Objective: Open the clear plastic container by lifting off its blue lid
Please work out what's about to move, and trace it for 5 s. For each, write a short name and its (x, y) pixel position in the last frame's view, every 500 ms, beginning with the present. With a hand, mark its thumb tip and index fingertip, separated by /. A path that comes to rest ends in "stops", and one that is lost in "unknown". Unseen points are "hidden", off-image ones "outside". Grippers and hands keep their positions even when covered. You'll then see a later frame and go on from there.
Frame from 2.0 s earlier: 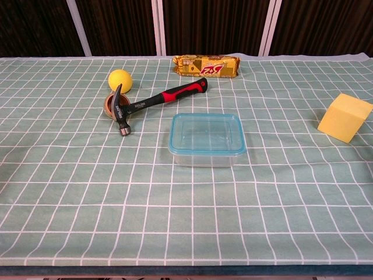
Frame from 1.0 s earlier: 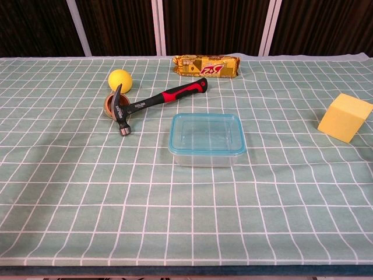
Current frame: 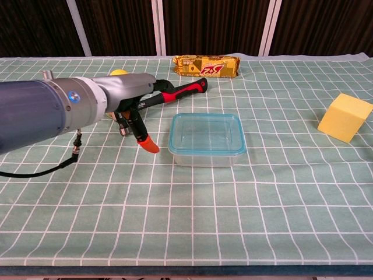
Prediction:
blue plastic lid: (207, 134) (207, 134) (212, 134) (202, 134) (179, 140) (180, 147) (190, 154) (196, 157) (199, 160) stops
clear plastic container: (207, 143) (207, 143) (212, 143) (202, 143) (179, 149) (180, 155) (189, 162) (195, 166) (198, 169) stops
left robot hand: (157, 151)/(174, 90) (187, 163)/(199, 106) (205, 164)/(212, 111) (194, 164)/(208, 114) (164, 170)/(194, 120) (161, 175)/(197, 127) (171, 182)/(208, 133) (177, 186)/(214, 136) (179, 189)/(216, 139) stops
right robot hand: outside outside outside outside outside outside (266, 185)/(260, 107) (236, 199)/(237, 123) (225, 198)/(232, 125) (221, 194)/(231, 123) (221, 193)/(233, 123)

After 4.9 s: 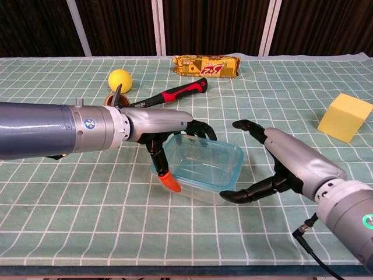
blue plastic lid: (198, 162) (198, 162) (197, 159) (197, 158) (196, 158) (194, 156) (196, 157) (197, 157) (202, 155) (207, 155) (209, 152)
clear plastic container: (198, 170) (198, 170) (197, 171) (197, 170) (196, 169) (194, 170) (196, 169) (197, 169) (200, 168) (206, 171) (207, 171)
left robot hand: (180, 191)/(216, 141) (179, 191)/(215, 141) (179, 192)/(215, 142) (180, 191)/(215, 141) (178, 189)/(213, 141) (177, 190)/(213, 142) (178, 189)/(214, 141) (180, 189)/(214, 141) (177, 190)/(214, 135) (179, 196)/(221, 136) (177, 194)/(221, 135)
right robot hand: (220, 194)/(233, 124) (223, 191)/(235, 119) (216, 184)/(235, 115) (216, 182)/(234, 111) (214, 181)/(232, 107) (211, 174)/(228, 100) (216, 180)/(229, 106) (220, 183)/(231, 107) (225, 178)/(237, 105) (223, 172)/(237, 99) (223, 165)/(232, 103)

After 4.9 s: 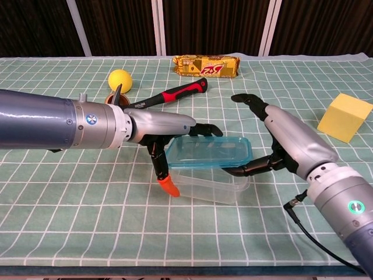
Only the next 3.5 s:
blue plastic lid: (209, 153) (212, 147) (214, 142) (220, 141) (227, 135) (235, 123) (256, 114) (277, 113)
clear plastic container: (207, 171) (207, 170) (207, 167) (205, 161) (184, 177) (155, 208) stops
left robot hand: (178, 195)/(222, 135) (175, 190)/(218, 132) (172, 183)/(214, 125) (165, 169)/(207, 109) (156, 156)/(198, 96) (151, 150)/(192, 90) (138, 137)/(178, 75) (123, 124)/(161, 60)
right robot hand: (221, 167)/(232, 97) (227, 157)/(233, 126) (231, 148)/(234, 142) (229, 137)/(236, 137) (230, 122)/(243, 130) (238, 107)/(251, 116) (259, 99)/(265, 101) (279, 99)/(277, 90)

